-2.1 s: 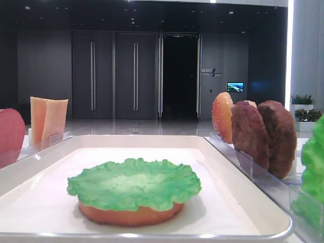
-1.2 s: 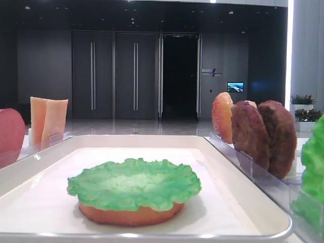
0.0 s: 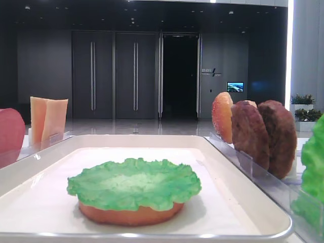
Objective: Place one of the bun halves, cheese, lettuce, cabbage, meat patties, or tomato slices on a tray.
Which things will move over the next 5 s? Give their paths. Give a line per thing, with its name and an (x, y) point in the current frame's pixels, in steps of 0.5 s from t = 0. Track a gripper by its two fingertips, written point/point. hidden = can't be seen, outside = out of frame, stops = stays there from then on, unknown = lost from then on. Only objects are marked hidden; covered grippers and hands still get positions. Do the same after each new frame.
robot's left gripper: outside outside outside outside outside outside/(3, 77) outside/(33, 96) outside/(37, 111) outside/(37, 123) outside/(30, 137) outside/(6, 138)

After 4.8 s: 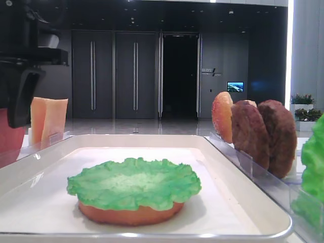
red tomato slice: (5, 141) (3, 140) (3, 134) (5, 120) (10, 92) (37, 80) (80, 78) (112, 84) (138, 104) (155, 126) (157, 144)
robot's left gripper: outside/(14, 138) outside outside outside outside (22, 72)/(28, 71) (73, 70)/(78, 68) (102, 77)/(107, 74) (135, 98)/(140, 95) (148, 120)/(153, 116) (150, 138)/(155, 134)

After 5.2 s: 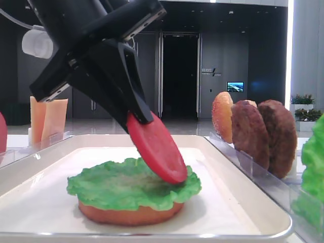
red tomato slice: (157, 146) (157, 146) (154, 147) (147, 153) (140, 165) (134, 176) stops
robot's left gripper: (149, 141)/(155, 137) (150, 141)/(155, 137) (142, 146)/(163, 132) (127, 155)/(172, 124) (107, 164)/(155, 137) (92, 153)/(140, 128) (71, 143)/(117, 123) (44, 99)/(86, 88) (32, 70)/(71, 64) (24, 70)/(62, 65) outside/(28, 52)

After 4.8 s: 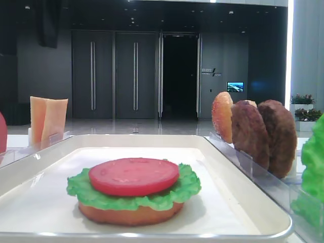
robot's left gripper: (6, 62)/(43, 57) outside/(8, 49) outside outside outside outside stops

